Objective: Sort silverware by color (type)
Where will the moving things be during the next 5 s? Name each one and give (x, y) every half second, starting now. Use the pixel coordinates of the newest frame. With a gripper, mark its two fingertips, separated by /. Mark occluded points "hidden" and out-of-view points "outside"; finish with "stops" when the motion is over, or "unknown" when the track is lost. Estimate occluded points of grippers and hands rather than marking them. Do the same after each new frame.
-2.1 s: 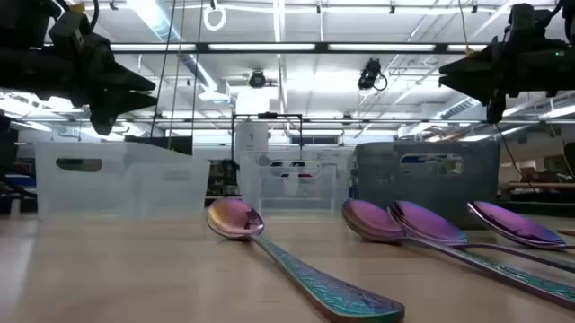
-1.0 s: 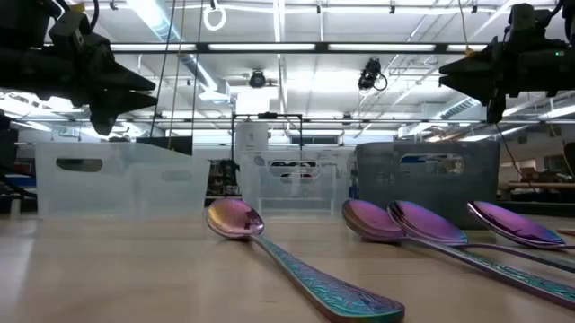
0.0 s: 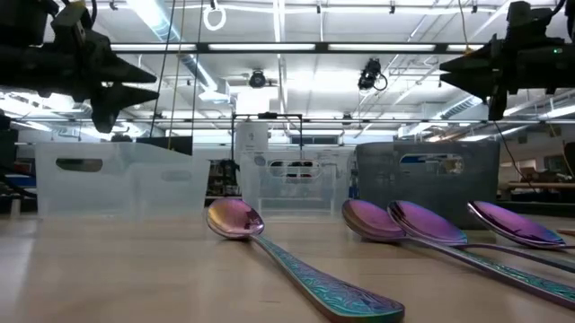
robot's left gripper: (159, 91)/(157, 77) (159, 53)/(158, 40) (178, 47)/(180, 38) (204, 57)/(207, 50) (202, 53)/(206, 47) (201, 37)/(205, 30) (200, 34)/(204, 28) (200, 32)/(204, 26) (200, 32)/(204, 26) (200, 33)/(204, 27) (202, 37)/(206, 30)
robot's right gripper: (440, 67)/(440, 76) (448, 41)/(447, 52) (419, 51)/(420, 58) (400, 84)/(403, 88) (507, 112)/(512, 114) outside outside outside outside outside (569, 107)/outside

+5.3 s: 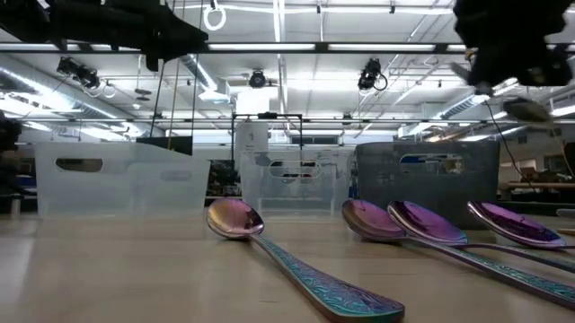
silver spoon: (503, 96) (406, 115) (409, 163) hidden hidden hidden hidden hidden hidden hidden hidden
silver spoon with gray handle: (571, 214) (571, 214) (571, 214) (571, 214) (571, 214) (571, 214) (571, 214) (571, 214) (564, 214) (557, 214) (529, 195)
robot's left gripper: (206, 46)/(208, 38) (203, 75)/(204, 65) (201, 78)/(201, 67) (202, 79)/(202, 69) (206, 58)/(208, 50) (207, 51)/(208, 43) (207, 34)/(209, 26) (207, 20)/(209, 13) (220, 43)/(222, 35) (221, 76)/(223, 68) (222, 74)/(224, 67)
robot's right gripper: (464, 87)/(470, 94) (391, 105)/(395, 111) (393, 161)/(396, 166) (394, 172)/(404, 183) (447, 144)/(457, 151) (515, 157)/(528, 160) (561, 181)/outside outside outside (525, 211)/(531, 212) (468, 187)/(473, 189)

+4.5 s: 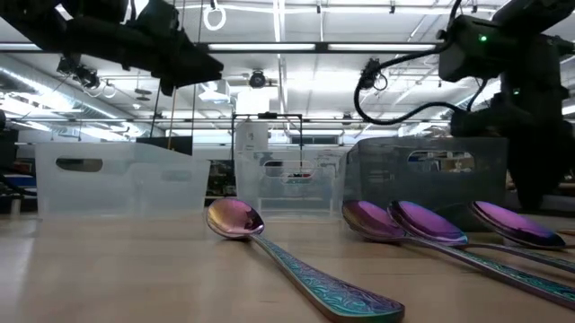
silver spoon with gray handle: (557, 214) (529, 195) (500, 186) (488, 173) (458, 136) (422, 96) (400, 104) (396, 149) (402, 178) hidden hidden
robot's left gripper: (221, 76)/(223, 68) (222, 74)/(224, 67) (224, 54)/(226, 47) (224, 51)/(226, 44) (224, 52)/(226, 45) (224, 67)/(224, 58) (220, 79)/(220, 68) (221, 76)/(220, 65) (221, 76)/(220, 65) (224, 63)/(225, 55) (225, 38)/(226, 30)
robot's right gripper: (525, 211)/(531, 212) (468, 187)/(473, 189) (444, 172)/(448, 175) (436, 156)/(440, 158) (431, 135)/(434, 137) (386, 62)/(389, 66) (364, 79)/(366, 84) (356, 136)/(359, 140) (361, 160)/(365, 163) (362, 159)/(371, 169) (379, 135)/(390, 148)

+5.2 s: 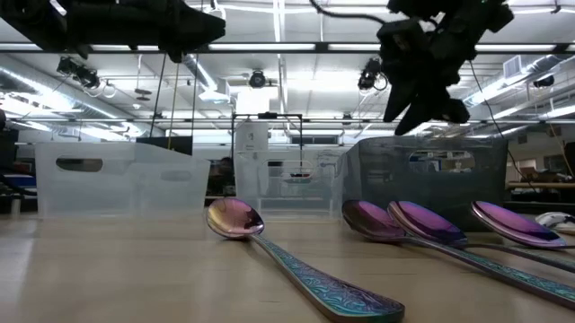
robot's left gripper: (225, 31)/(225, 23) (225, 31)/(226, 24) (226, 40)/(226, 31) (206, 53)/(196, 41) (212, 100)/(203, 91) (222, 128)/(210, 118) (260, 124)/(241, 115) (270, 131)/(244, 126) (291, 133)/(268, 124) (282, 174)/(247, 171) (288, 218)/(256, 224)
robot's right gripper: (385, 120)/(396, 132) (448, 130)/(460, 139) (475, 135)/(487, 143) (450, 135)/(459, 139) (427, 123)/(436, 127) (405, 82)/(415, 86) (377, 41)/(380, 49) outside (358, 8)/(348, 22) (360, 32)/(355, 43) (360, 44)/(355, 54)

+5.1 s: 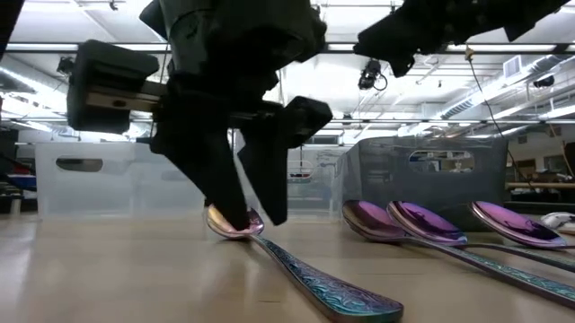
iridescent spoon with patterned handle: (295, 263) (295, 263) (295, 263) (295, 263) (271, 230) (248, 196) (230, 157) (229, 107) (204, 105) (180, 102) (166, 121)
robot's left gripper: (284, 222)/(251, 228) (268, 239)/(235, 245) (265, 251)/(231, 258) (255, 257)/(221, 266) (235, 264)/(232, 265) (198, 217)/(196, 217) (189, 157)/(188, 157) (194, 111)/(193, 111) (193, 96)/(193, 96) (181, 108)/(182, 107) (155, 126)/(156, 125)
robot's right gripper: (359, 39)/(354, 50) (358, 37)/(353, 48) (358, 37)/(353, 48) (358, 37)/(353, 48) (358, 37)/(353, 48) (359, 43)/(355, 55) (359, 50)/(356, 61) (358, 49)/(355, 59) (358, 51)/(355, 60) (359, 60)/(358, 69) (359, 64)/(358, 72)

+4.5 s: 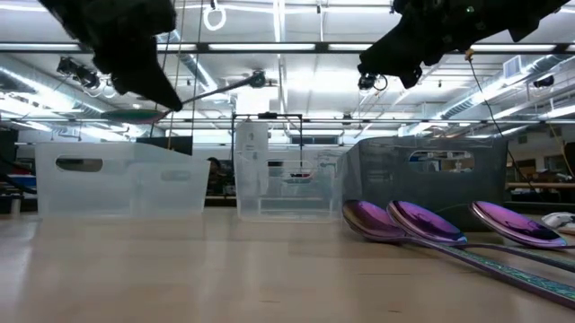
iridescent spoon with patterned handle: (180, 102) (166, 121) (153, 139) (139, 158) (134, 169) (119, 198) (115, 206) stops
robot's left gripper: (181, 108)/(182, 107) (155, 126)/(156, 125) (144, 135)/(144, 135) (143, 163)/(143, 163) (135, 169)/(135, 169) (122, 185)/(126, 183) (153, 144)/(159, 140) (210, 103)/(212, 93) (235, 68)/(234, 60) (245, 59)/(245, 55) (246, 57)/(246, 54)
robot's right gripper: (359, 60)/(358, 69) (359, 64)/(358, 72) (358, 64)/(357, 72) (358, 65)/(358, 73) (358, 65)/(358, 73) (357, 63)/(357, 71) (357, 63)/(357, 71) (358, 72)/(358, 81) (375, 74)/(373, 87) (430, 111)/(430, 125) (497, 98)/(493, 118)

